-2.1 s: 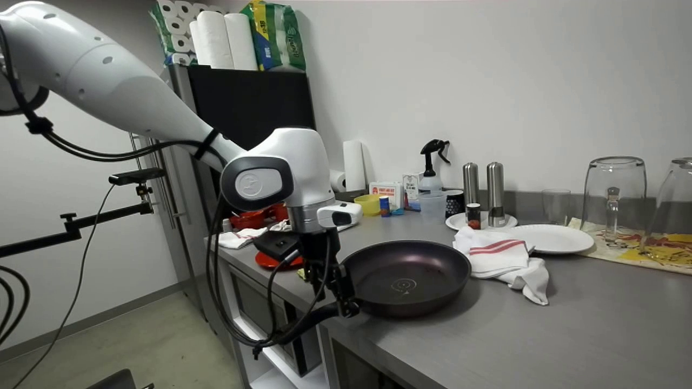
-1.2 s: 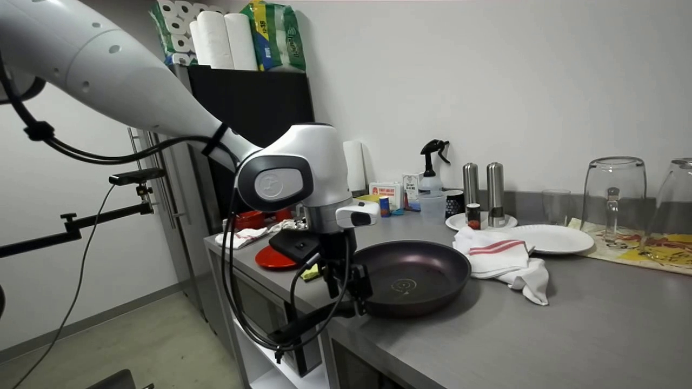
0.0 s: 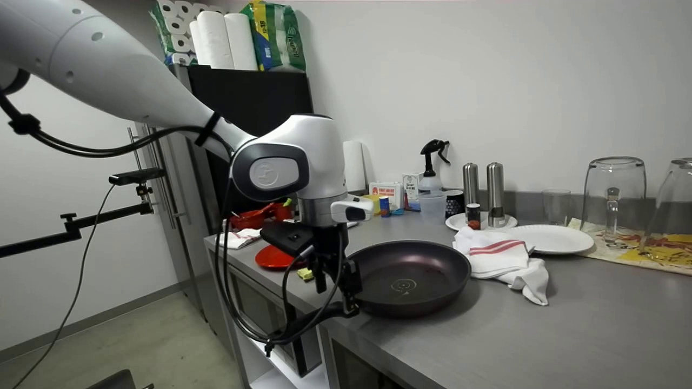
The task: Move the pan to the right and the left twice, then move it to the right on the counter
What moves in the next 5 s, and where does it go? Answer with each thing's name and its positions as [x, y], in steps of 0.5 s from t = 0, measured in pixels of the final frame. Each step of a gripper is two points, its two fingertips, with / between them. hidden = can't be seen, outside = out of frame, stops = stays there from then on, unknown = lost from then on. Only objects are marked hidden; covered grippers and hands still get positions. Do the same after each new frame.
gripper: [350, 313]/[323, 295] [340, 319]/[313, 300] [340, 319]/[312, 302] [348, 320]/[317, 307] [354, 316]/[323, 306] [356, 317]/[327, 306] [356, 319]/[328, 306] [356, 328]/[329, 314] [360, 329]/[333, 314] [363, 323]/[337, 309] [357, 324]/[344, 316]

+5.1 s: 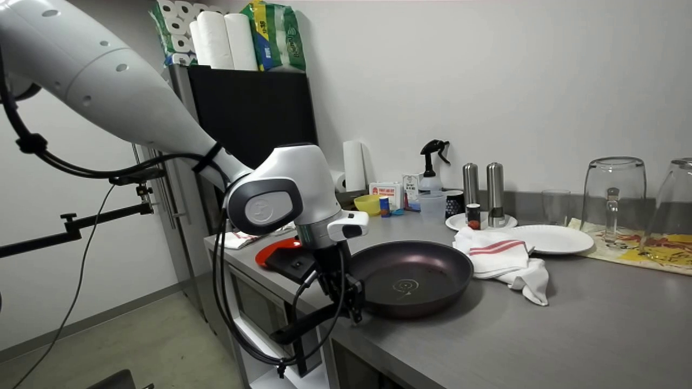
dark frying pan: [398, 284] [398, 284] [398, 278] [398, 271] [400, 267] [409, 266] [419, 260] [432, 250] [473, 243] [512, 252] [538, 263]
gripper: [357, 324]/[344, 316] [357, 323]/[344, 316] [357, 312]/[344, 305] [354, 294]/[341, 288] [352, 285]/[340, 278] [357, 272]/[346, 264] [360, 275]/[349, 267] [372, 265]/[362, 256] [396, 254]/[385, 244] [417, 267]/[407, 253] [423, 281]/[413, 267]

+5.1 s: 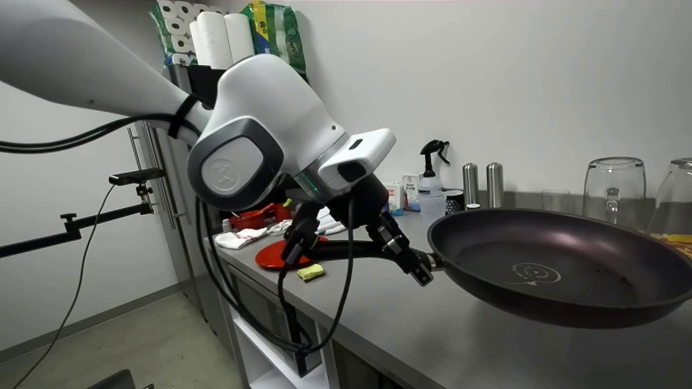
dark frying pan: [545, 266] [573, 286] [571, 299] [567, 312] [564, 322] [564, 326] [562, 333] [565, 340] [573, 346] [584, 353] [593, 357]
gripper: [429, 281]/[419, 267] [452, 303]/[440, 288] [459, 325]/[448, 305] [440, 326]/[434, 306] [434, 328]/[430, 308] [434, 331]/[430, 310] [431, 338]/[427, 317] [436, 348]/[431, 327] [441, 358]/[436, 336] [455, 364]/[449, 342] [459, 368]/[454, 346]

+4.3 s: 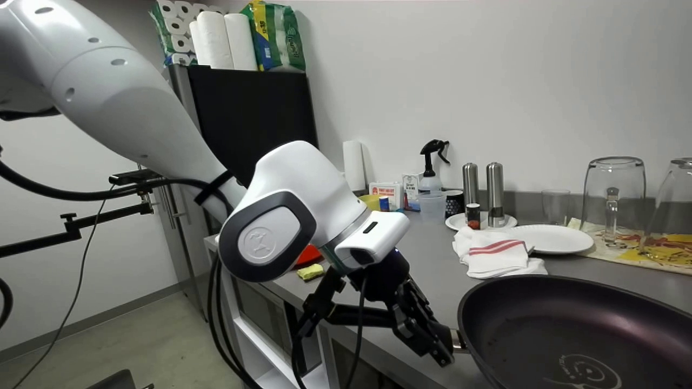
dark frying pan: [580, 351] [592, 357] [585, 353] [579, 352] [582, 357] [588, 362] [599, 362] [603, 367] stops
gripper: [450, 362]/[444, 340] [461, 368]/[455, 346] [451, 360]/[448, 339] [447, 355]/[444, 334] [449, 360]/[447, 339] [453, 365]/[451, 344] [463, 364]/[462, 342] [471, 361]/[469, 335] [486, 339]/[480, 300] [474, 313]/[465, 279] [417, 265]/[402, 243]

